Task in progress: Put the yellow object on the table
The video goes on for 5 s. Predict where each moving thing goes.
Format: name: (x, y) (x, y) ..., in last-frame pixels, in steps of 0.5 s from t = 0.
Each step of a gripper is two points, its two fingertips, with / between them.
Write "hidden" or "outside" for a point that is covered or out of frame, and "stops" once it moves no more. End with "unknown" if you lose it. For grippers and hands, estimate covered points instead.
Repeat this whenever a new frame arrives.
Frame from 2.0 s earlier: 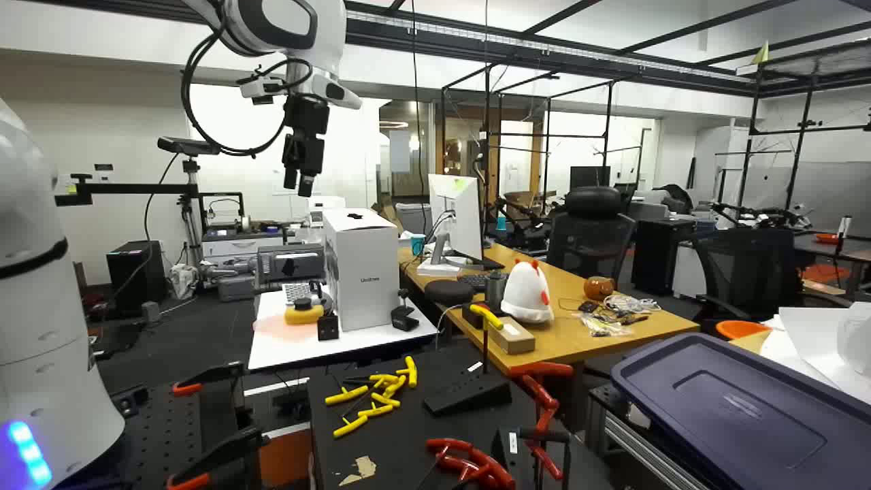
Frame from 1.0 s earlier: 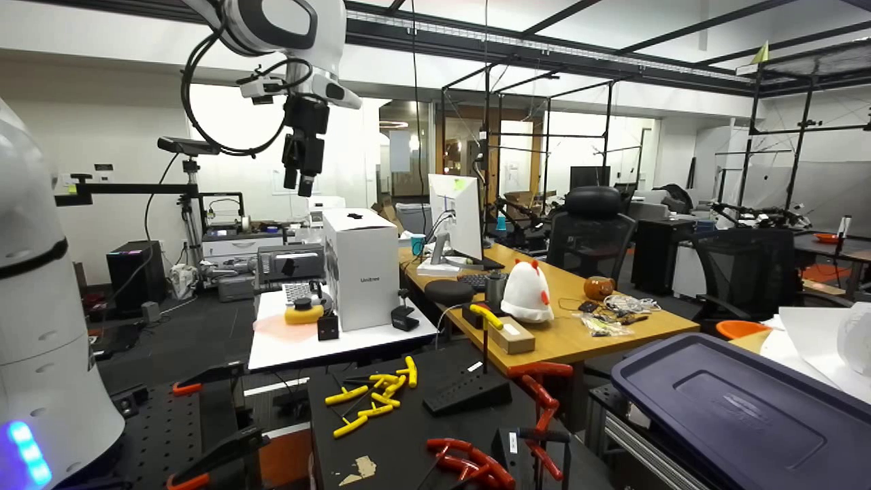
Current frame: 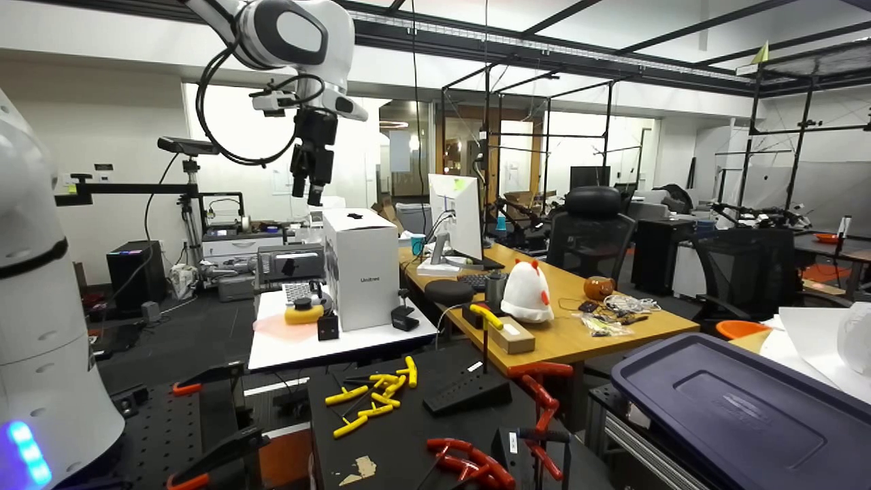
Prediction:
gripper: (315, 205)/(299, 197) (353, 223)/(336, 213) (382, 234)/(369, 224) (403, 242)/(393, 231) (421, 252)/(415, 241) (436, 266)/(435, 254) (448, 282)/(452, 270) (456, 298)/(467, 285) (464, 300)/(480, 287) (467, 302)/(486, 290) (469, 307)/(491, 296)

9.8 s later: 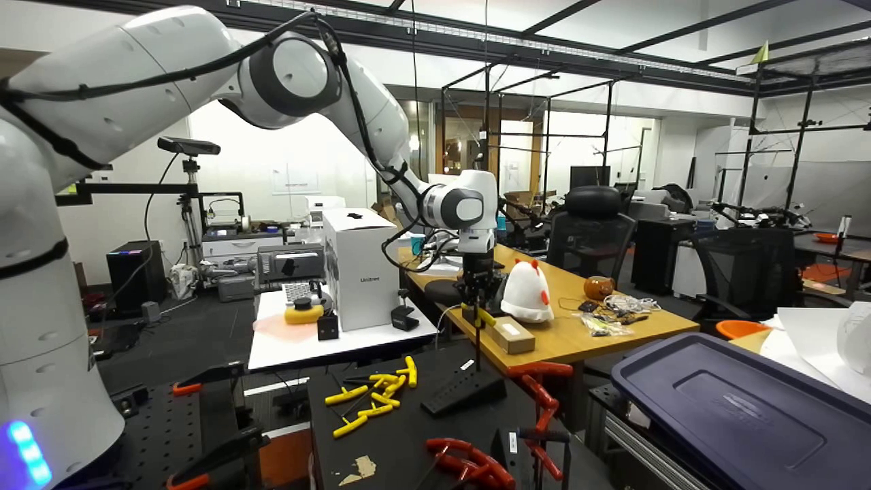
yellow T-handle hex key: (478, 333) (479, 329) (475, 324) (469, 318) (455, 320) (434, 333) (407, 342) (383, 349) (373, 352) (371, 354) (366, 361)
gripper: (476, 318)/(482, 316) (476, 311)/(482, 309) (472, 305)/(479, 303) (466, 299)/(472, 297) (453, 298)/(459, 296) (435, 311)/(440, 310) (415, 321)/(420, 321) (388, 328)/(391, 328) (381, 330)/(381, 330) (381, 333)/(379, 332) (376, 341)/(374, 340)

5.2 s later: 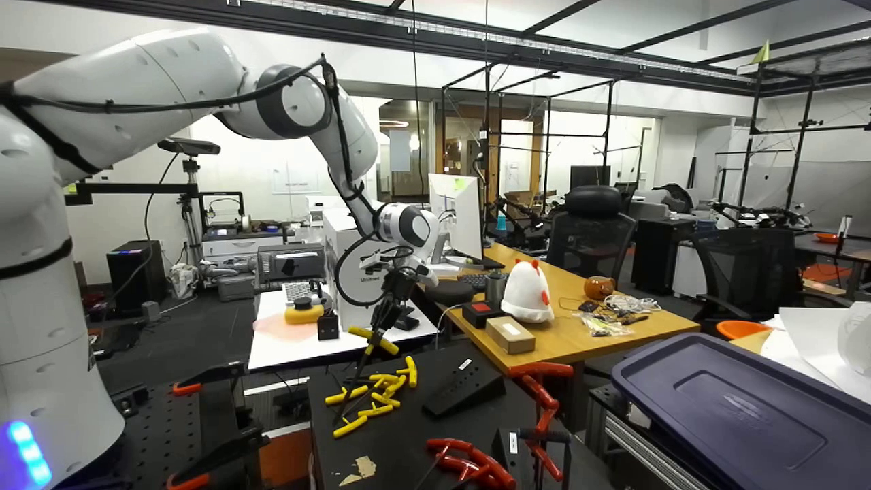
yellow T-handle hex key: (365, 363) (362, 366) (363, 365) (363, 366) (365, 368) (366, 378) (357, 384) stops
gripper: (375, 345)/(372, 344) (373, 352)/(369, 351) (376, 348)/(371, 347) (376, 350)/(371, 348) (379, 350)/(371, 348) (393, 344)/(370, 338) (403, 341)/(378, 334) (422, 331)/(399, 324) (449, 323)/(430, 315) (459, 332)/(441, 323) (451, 340)/(434, 329)

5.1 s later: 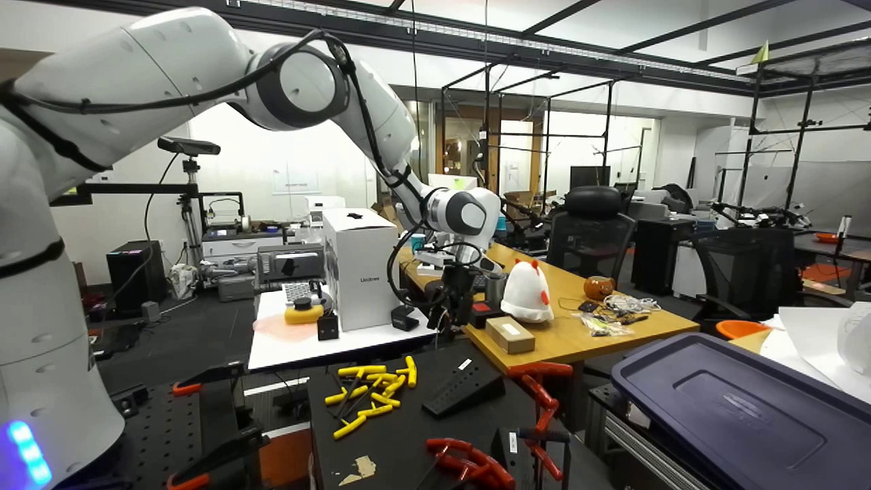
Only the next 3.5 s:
gripper: (449, 341)/(432, 329) (435, 346)/(421, 331) (418, 355)/(406, 335) (389, 355)/(380, 334) (393, 317)/(383, 298) (395, 290)/(386, 272) (389, 262)/(382, 246) (389, 240)/(383, 226)

